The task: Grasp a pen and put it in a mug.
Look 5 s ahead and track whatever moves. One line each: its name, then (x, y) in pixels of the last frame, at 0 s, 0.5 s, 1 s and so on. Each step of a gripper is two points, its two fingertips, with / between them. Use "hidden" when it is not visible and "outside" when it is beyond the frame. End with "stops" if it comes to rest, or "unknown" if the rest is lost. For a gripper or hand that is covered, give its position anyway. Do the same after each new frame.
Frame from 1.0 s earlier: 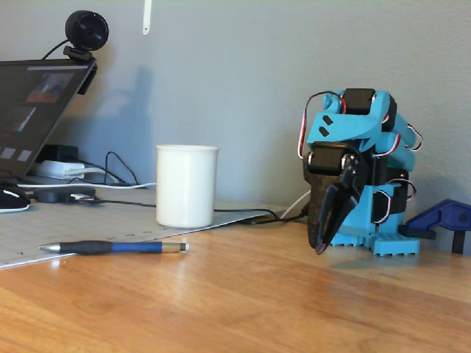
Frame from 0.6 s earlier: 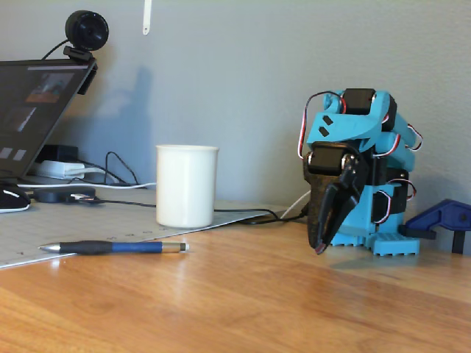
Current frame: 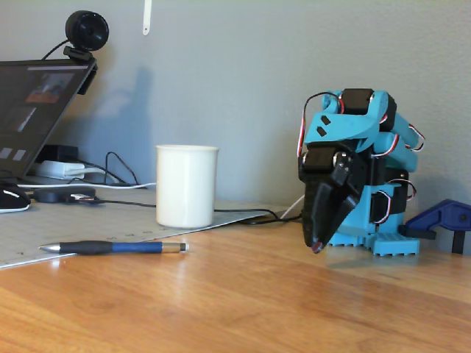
blue and black pen: (114, 247) (114, 247) (114, 247) (114, 247) (114, 247) (113, 246) (111, 248) (123, 227) (177, 196) (192, 154) (186, 92)
gripper: (313, 251)/(312, 250) (310, 252)/(309, 251) (242, 238)/(226, 231) (193, 238)/(174, 226) (134, 237)/(121, 226) (120, 254)/(110, 242) (121, 252)/(120, 251) (128, 231)/(127, 229) (189, 211)/(187, 209) (187, 151)/(186, 149) (179, 81)/(180, 81)

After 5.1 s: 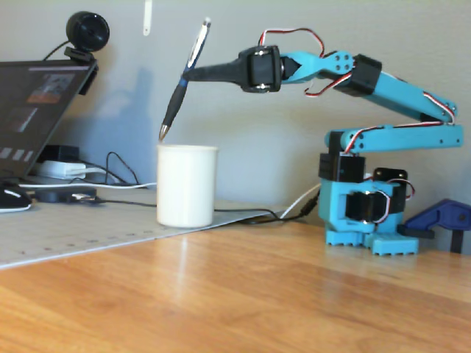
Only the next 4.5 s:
blue and black pen: (185, 79) (199, 60) (194, 128) (182, 158) (191, 172) stops
gripper: (181, 74)/(181, 74) (196, 54)/(196, 54) (192, 120)/(192, 121) (188, 107)/(186, 107) (183, 103)/(181, 100) (180, 107)/(180, 107) (231, 167)/(231, 167) (283, 210)/(283, 210) (325, 249)/(325, 249) (330, 255)/(330, 255)

